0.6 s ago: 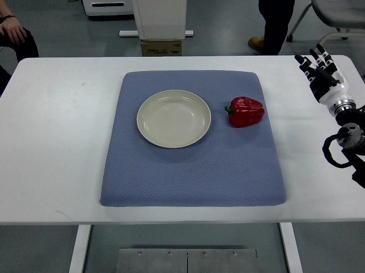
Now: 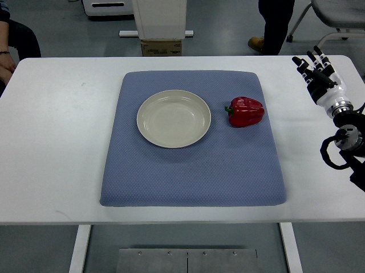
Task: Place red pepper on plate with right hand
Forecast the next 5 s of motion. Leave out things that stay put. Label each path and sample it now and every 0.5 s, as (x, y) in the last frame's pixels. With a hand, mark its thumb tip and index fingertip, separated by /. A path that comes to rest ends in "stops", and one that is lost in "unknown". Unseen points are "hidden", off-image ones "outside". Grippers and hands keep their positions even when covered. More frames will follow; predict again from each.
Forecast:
red bell pepper: (246, 111) (246, 111) (246, 111) (246, 111) (246, 111) (246, 111) (246, 111) (246, 111) (246, 111) (241, 110) (238, 103)
right robot hand: (294, 58)/(315, 47) (295, 57)/(317, 45) (296, 56)/(319, 44) (300, 55)/(320, 41) (299, 61)/(312, 40) (277, 89)/(276, 51) (255, 113)/(243, 69) (245, 124)/(224, 85) (243, 127)/(222, 91) (239, 125)/(224, 92) (236, 116)/(228, 84)
seated person's right-side hand: (15, 69)/(13, 78) outside outside outside outside outside outside outside (26, 58)/(21, 64) (28, 46)/(27, 52) (27, 44)/(31, 51)

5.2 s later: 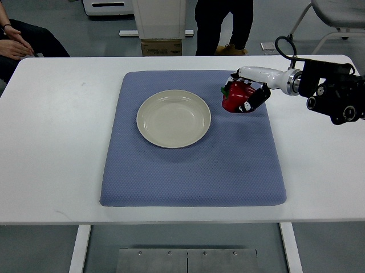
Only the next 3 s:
red bell pepper: (239, 97) (201, 98) (174, 112) (166, 121) (162, 124) stops
right robot hand: (237, 111)/(229, 78) (199, 112)/(191, 77) (169, 125)/(162, 90) (173, 131)/(156, 86) (162, 110)/(154, 59) (192, 67)/(204, 33) (260, 63)/(276, 49)
seated person's right-side hand: (28, 44)/(33, 53) (28, 45)/(34, 54) (27, 42)/(34, 51) (25, 42)/(31, 51) (23, 30)/(29, 47) (29, 40)/(30, 51) (49, 43)/(47, 51)
seated person's left-side hand: (24, 45)/(32, 53) (20, 40)/(34, 52) (14, 31)/(31, 48) (16, 32)/(30, 48) (21, 33)/(32, 50) (20, 36)/(30, 50) (20, 51)/(24, 60)
standing person's hand: outside outside outside outside (220, 18)/(214, 26) (212, 19)/(206, 27) (207, 17)/(201, 25)

